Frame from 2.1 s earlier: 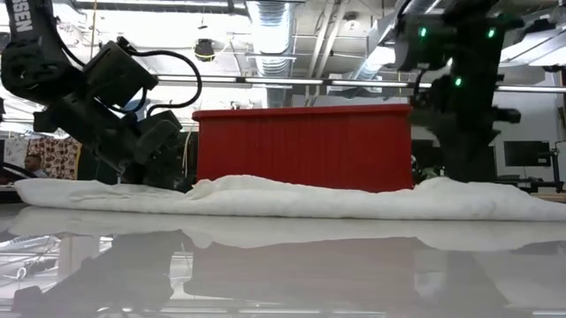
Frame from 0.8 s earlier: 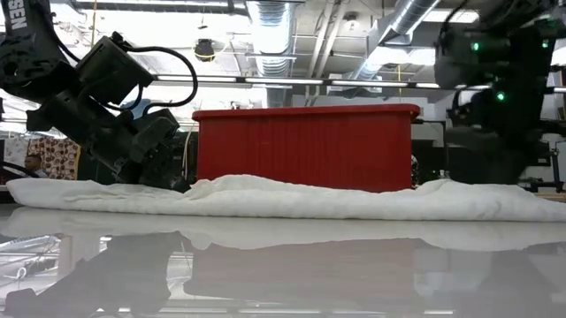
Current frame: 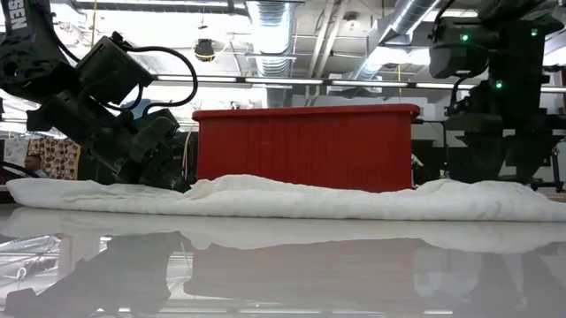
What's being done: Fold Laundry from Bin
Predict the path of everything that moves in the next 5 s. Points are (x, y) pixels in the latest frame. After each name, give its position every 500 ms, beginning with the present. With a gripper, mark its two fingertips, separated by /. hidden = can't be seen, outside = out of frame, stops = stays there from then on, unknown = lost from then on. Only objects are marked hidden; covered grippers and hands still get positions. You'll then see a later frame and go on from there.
white towel: (294, 200) (294, 200) (294, 200) (294, 200) (294, 200) (303, 199) (303, 198) (305, 195) (299, 190) (279, 186) (264, 188)
robot's left gripper: (173, 223)/(177, 220) (173, 223)/(177, 220) (173, 223)/(177, 220) (175, 221)/(179, 218) (176, 221)/(180, 217) (220, 183)/(223, 176) (272, 126)/(276, 117) (330, 131)/(332, 127) (366, 186)/(366, 186) (331, 158)/(331, 158) (267, 96)/(267, 96)
robot's right gripper: (493, 190)/(532, 186) (483, 182)/(526, 185) (482, 212)/(530, 214) (483, 234)/(517, 233) (481, 221)/(484, 221) (475, 204)/(478, 204) (487, 191)/(490, 192) (471, 172)/(473, 173) (436, 144)/(438, 145) (381, 129)/(383, 131) (332, 124)/(333, 126)

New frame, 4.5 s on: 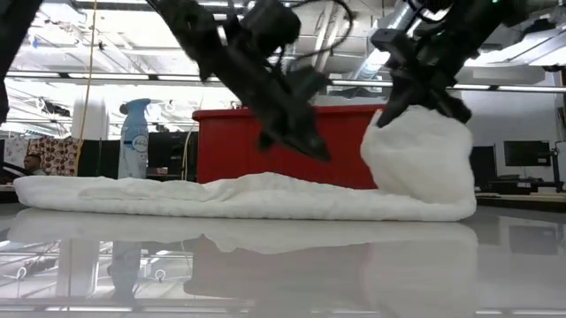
white towel: (279, 186) (264, 188) (250, 189) (238, 191) (233, 193) (233, 193) (233, 193) (235, 196) (272, 197) (279, 197) (279, 197)
robot's left gripper: (331, 158)/(331, 158) (267, 96)/(267, 96) (257, 92)/(257, 92) (248, 99)/(248, 99) (255, 101)/(255, 101) (276, 108)/(276, 108) (282, 163)/(282, 163) (274, 210)/(274, 210) (302, 225)/(302, 225) stops
robot's right gripper: (381, 129)/(383, 131) (332, 124)/(333, 126) (306, 169)/(309, 171) (270, 125)/(282, 138) (310, 133)/(327, 143) (369, 161)/(391, 165) (368, 161)/(392, 165) (364, 173)/(388, 180) (386, 175)/(412, 180) (406, 163)/(435, 171) (406, 194)/(438, 201)

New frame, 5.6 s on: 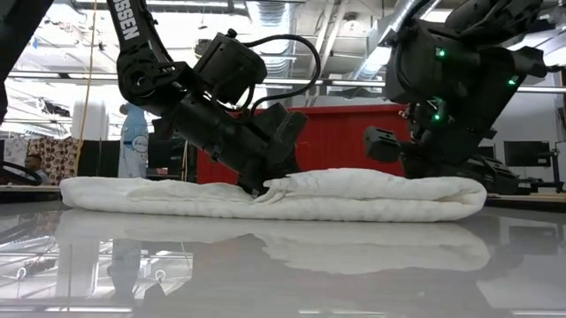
white towel: (279, 197) (283, 190) (279, 184) (271, 183) (285, 179) (298, 175) (312, 172) (316, 170) (301, 173) (307, 172) (329, 166)
robot's left gripper: (304, 225)/(304, 225) (310, 219)/(310, 219) (330, 204)/(330, 204) (301, 178)/(301, 178) (279, 187)/(279, 187) (303, 212)/(303, 212) (370, 198)/(370, 198) (333, 193)/(333, 193) (273, 166)/(273, 166) (256, 205)/(256, 205) (297, 205)/(297, 205)
robot's right gripper: (410, 228)/(416, 229) (384, 171)/(387, 173) (345, 139)/(348, 141) (353, 142)/(356, 144) (358, 145)/(361, 147) (341, 123)/(344, 124) (336, 108)/(339, 109) (345, 111)/(348, 112) (345, 112)/(348, 113) (344, 112)/(346, 113) (336, 101)/(339, 102)

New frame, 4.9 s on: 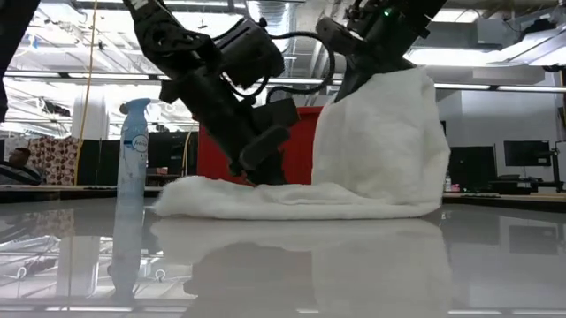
white towel: (330, 166) (326, 168) (323, 169) (308, 173) (291, 178) (277, 182) (277, 182) (277, 182) (277, 182) (275, 183) (257, 171)
robot's left gripper: (286, 210)/(286, 210) (293, 181)/(293, 181) (230, 111)/(230, 111) (216, 107)/(216, 107) (209, 135)/(209, 135) (199, 126)/(199, 126) (202, 106)/(202, 106) (194, 128)/(192, 126) (202, 151)/(200, 148) (214, 167)/(209, 161) (217, 144)/(217, 144)
robot's right gripper: (338, 104)/(341, 105) (334, 99)/(337, 100) (312, 111)/(315, 113) (278, 117)/(281, 119) (248, 91)/(260, 103) (256, 94)/(266, 105) (310, 80)/(302, 72) (322, 147)/(309, 128) (311, 150)/(302, 133) (308, 169)/(300, 155) (272, 110)/(271, 109)

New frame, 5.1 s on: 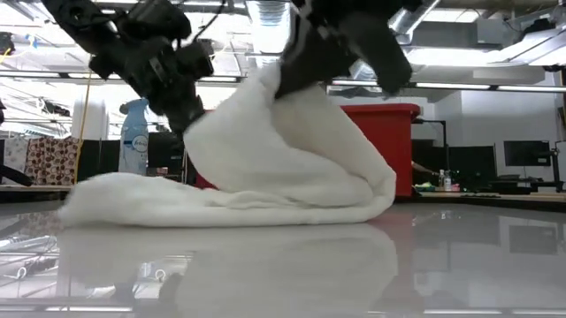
white towel: (252, 168) (194, 156) (146, 164) (130, 171) (133, 173) (136, 176) (137, 177) (149, 178) (171, 180) (177, 177) (183, 174)
robot's left gripper: (218, 130)/(218, 129) (190, 108)/(190, 108) (184, 124)/(184, 124) (179, 145)/(179, 145) (158, 133)/(156, 133) (113, 142)/(111, 141) (86, 155)/(86, 155) (76, 212)/(76, 212) (148, 232)/(148, 232) (202, 222)/(202, 222) (163, 162)/(163, 162)
robot's right gripper: (263, 95)/(263, 94) (207, 45)/(207, 45) (127, 72)/(128, 72) (104, 109)/(106, 108) (114, 124)/(116, 122) (117, 126)/(118, 125) (125, 136)/(127, 134) (130, 140)/(131, 138) (129, 141)/(130, 139) (150, 142)/(150, 140) (133, 115)/(134, 113)

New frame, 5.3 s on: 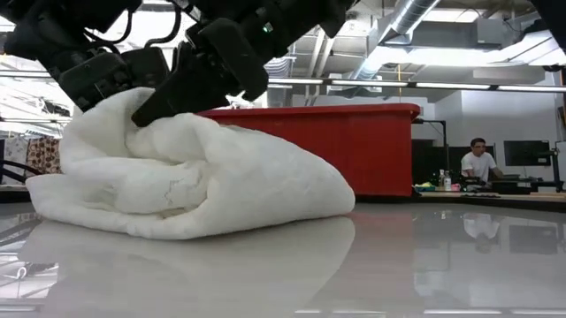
white towel: (187, 172) (175, 172) (173, 172) (170, 176) (169, 179) (173, 183) (177, 185) (179, 185) (179, 186) stops
robot's left gripper: (167, 161)/(167, 161) (144, 181)/(144, 181) (140, 106)/(140, 106) (144, 56)/(144, 56) (146, 110)/(146, 110) (73, 156)/(73, 156) (60, 213)/(60, 213) (62, 211)/(62, 211) (138, 75)/(138, 75) (180, 87)/(180, 87) (176, 174)/(176, 174)
robot's right gripper: (127, 108)/(131, 106) (151, 85)/(150, 85) (197, 127)/(189, 126) (170, 182)/(169, 174) (166, 159)/(167, 153) (182, 145)/(181, 141) (202, 160)/(200, 158) (218, 199)/(216, 193) (214, 28)/(201, 50) (194, 63)/(190, 76) (180, 188)/(179, 189)

